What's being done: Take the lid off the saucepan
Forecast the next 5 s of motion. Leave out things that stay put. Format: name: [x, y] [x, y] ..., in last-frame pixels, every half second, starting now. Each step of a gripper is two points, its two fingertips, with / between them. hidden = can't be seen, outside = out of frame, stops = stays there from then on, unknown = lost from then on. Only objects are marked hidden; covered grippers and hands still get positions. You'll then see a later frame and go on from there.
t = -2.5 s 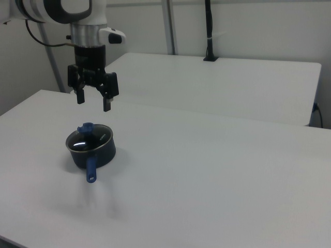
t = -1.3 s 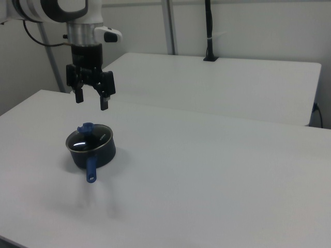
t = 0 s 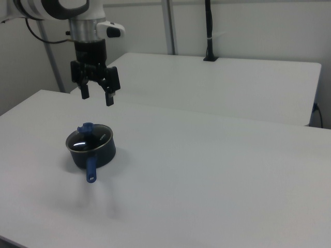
gripper: [111, 105]/[88, 99] [107, 106]/[94, 97] [91, 120]/[85, 108] [91, 133]/[87, 120] [90, 137]/[84, 125] [99, 117]/[85, 109] [110, 114]/[93, 108] [103, 121]/[85, 116] [98, 130]/[81, 125] [96, 134]/[83, 130] [94, 136]/[83, 133]

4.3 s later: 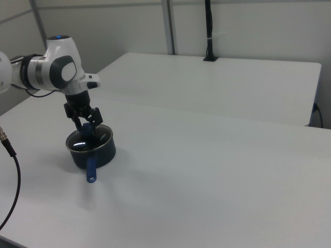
glass lid with blue knob: [89, 137] [89, 138] [89, 135] [89, 131] [100, 129] [124, 131] [132, 147] [139, 162] [146, 176] [145, 184] [145, 190]
gripper: [97, 133]/[81, 128] [94, 135]/[84, 132] [93, 136]/[83, 133] [91, 129]/[81, 126] [100, 125]/[91, 122] [128, 129]/[119, 124] [153, 142]/[143, 137] [152, 162]/[142, 157] [151, 174]/[141, 169] [151, 181]/[140, 176] [153, 189]/[141, 185]

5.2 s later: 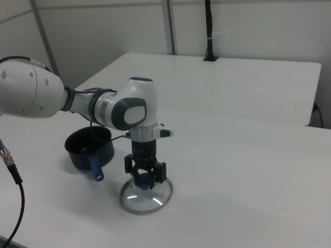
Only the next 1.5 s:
gripper: [153, 191]/[141, 187] [158, 182]/[136, 176] [145, 144]/[123, 139] [112, 123]/[91, 119]

